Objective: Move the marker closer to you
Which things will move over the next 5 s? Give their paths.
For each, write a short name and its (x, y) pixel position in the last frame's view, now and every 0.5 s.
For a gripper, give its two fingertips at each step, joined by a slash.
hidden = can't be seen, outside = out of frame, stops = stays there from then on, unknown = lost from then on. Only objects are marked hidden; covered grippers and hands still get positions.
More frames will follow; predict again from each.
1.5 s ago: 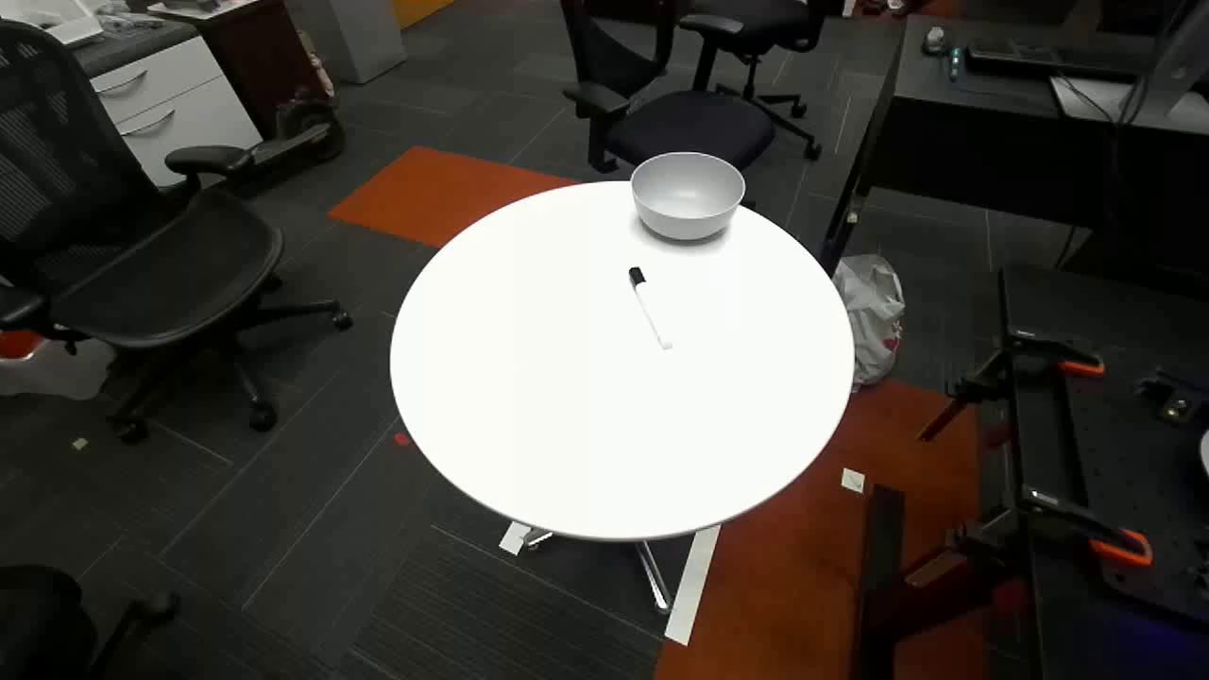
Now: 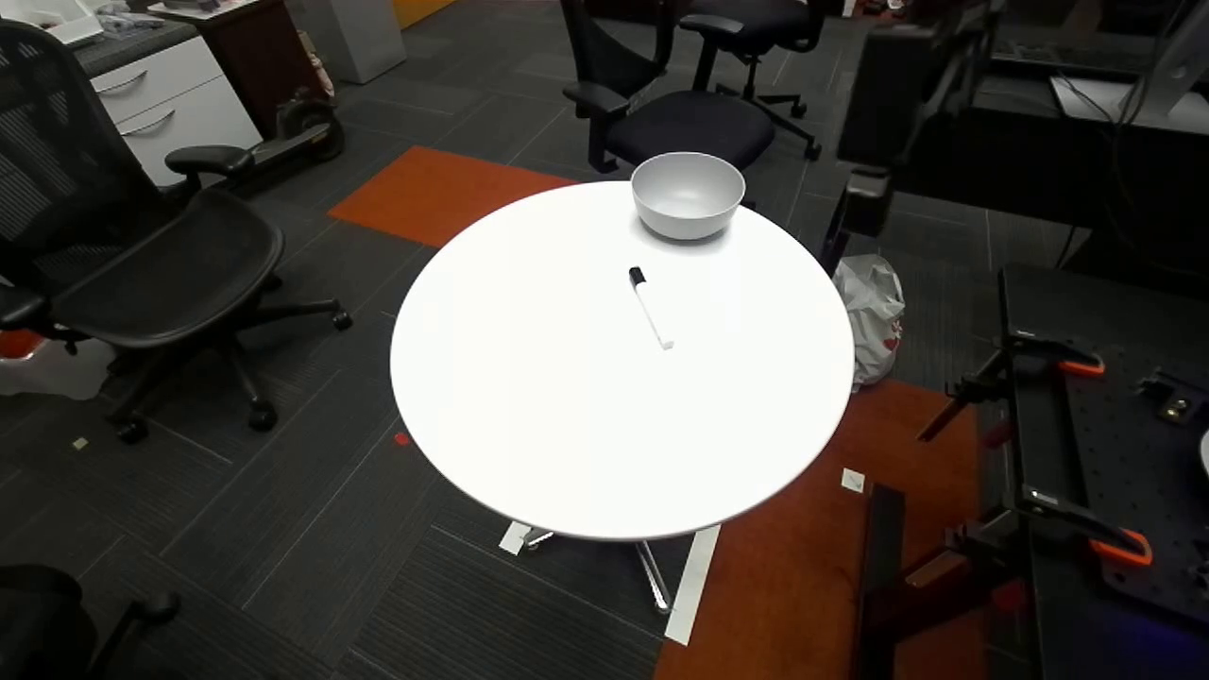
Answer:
white marker with black cap: (650, 308) (650, 308) (650, 308) (650, 308) (650, 308) (650, 308) (650, 308) (653, 308) (661, 307) (669, 306) (683, 311)
gripper: (909, 180)/(863, 226) (760, 213)/(679, 231) (713, 221)/(637, 234) (693, 257)/(623, 274) (688, 285)/(623, 303) (680, 297)/(617, 314) (680, 309)/(618, 325) (661, 315)/(623, 325) (646, 318)/(633, 321) (648, 306)/(635, 309) (711, 325)/(697, 329)

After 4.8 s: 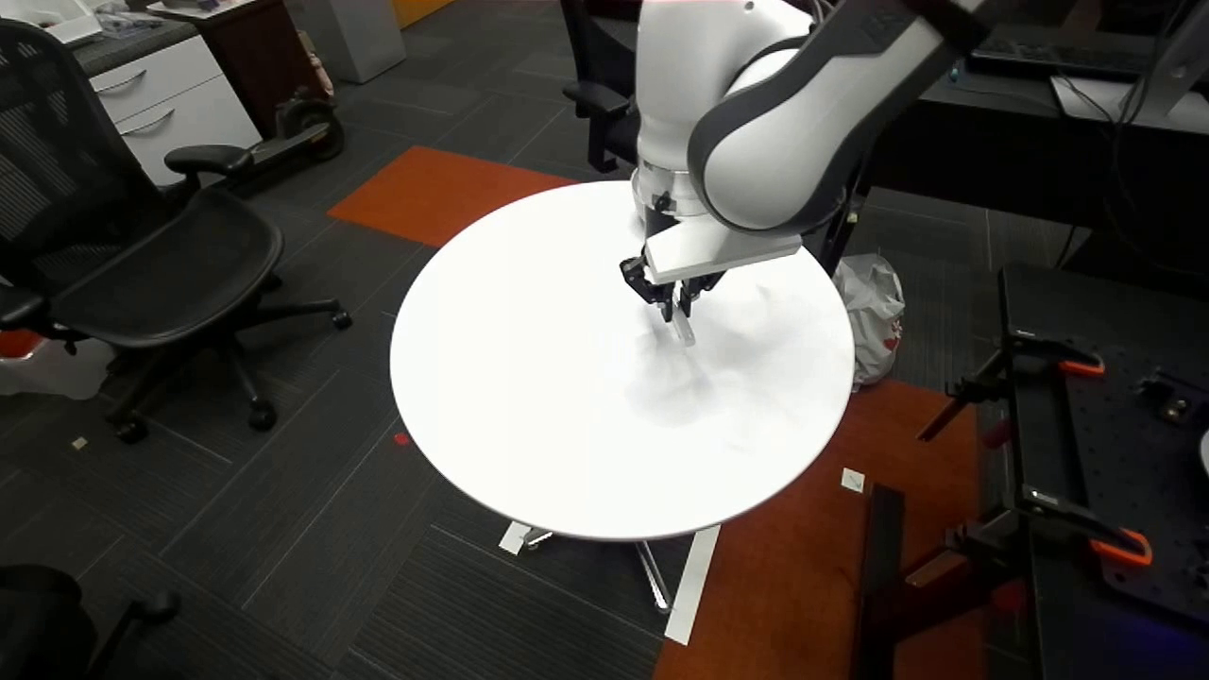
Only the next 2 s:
white marker with black cap: (674, 306) (696, 319) (719, 331) (746, 344) (754, 371)
gripper: (681, 311)/(667, 315) (737, 340)/(723, 343) (730, 338)/(718, 345) (762, 347)/(754, 358) (776, 356)/(769, 368)

